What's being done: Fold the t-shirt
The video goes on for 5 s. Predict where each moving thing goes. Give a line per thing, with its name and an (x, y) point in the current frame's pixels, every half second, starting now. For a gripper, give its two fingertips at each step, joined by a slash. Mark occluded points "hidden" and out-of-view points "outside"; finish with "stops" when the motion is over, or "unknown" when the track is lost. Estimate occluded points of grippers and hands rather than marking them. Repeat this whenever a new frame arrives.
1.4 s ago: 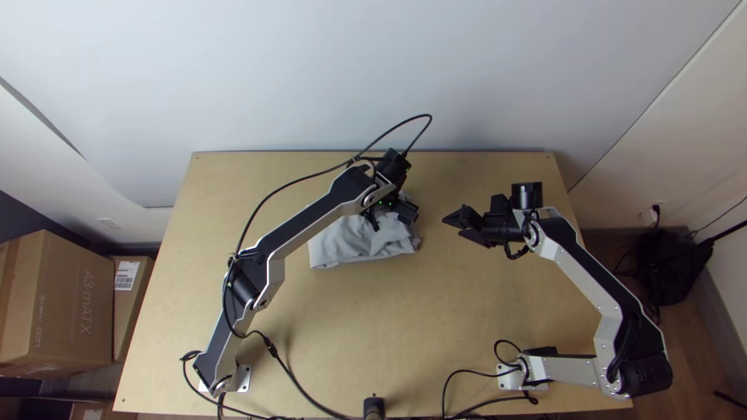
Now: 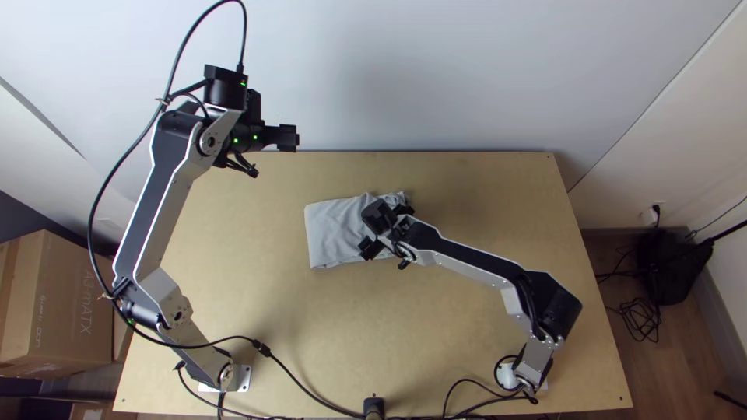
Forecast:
light gray t-shirt: (361, 230) (361, 229) (361, 228) (360, 227) (360, 227) (360, 226) (430, 201) (490, 182) (506, 186) (516, 188) (516, 188)
robot's left gripper: (259, 134)/(298, 137) (243, 133)/(281, 134) (245, 134)/(283, 134) (244, 135)/(283, 135) (232, 137)/(272, 135) (226, 137)/(266, 134) (220, 136)/(259, 132) (214, 134)/(254, 130) (187, 132)/(227, 124) (141, 134)/(183, 120) (151, 214)/(194, 207)
robot's right gripper: (367, 235)/(389, 212) (375, 218)/(397, 198) (400, 197)/(428, 185) (404, 200)/(426, 211) (391, 223)/(414, 231) (375, 224)/(398, 228) (432, 189)/(453, 201) (522, 180)/(537, 202) (578, 160)/(604, 179) (618, 70)/(669, 78) (577, 174)/(629, 174)

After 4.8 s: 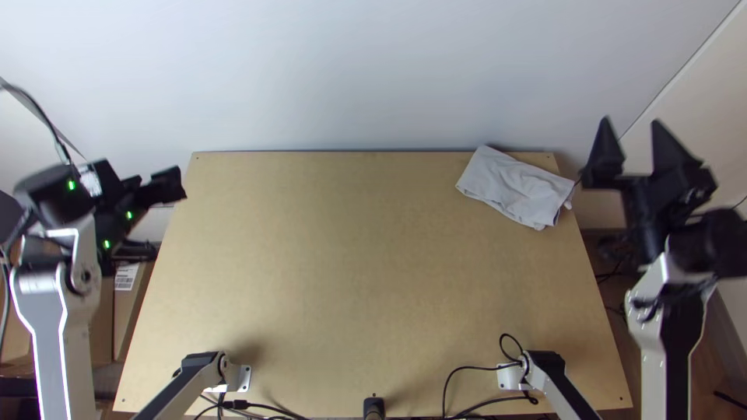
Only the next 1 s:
robot's left gripper: (142, 178)/(185, 169) (158, 246)/(201, 242) (182, 263)/(221, 261)
robot's right gripper: (601, 114)/(657, 117) (569, 222)/(615, 223) (552, 246)/(593, 250)

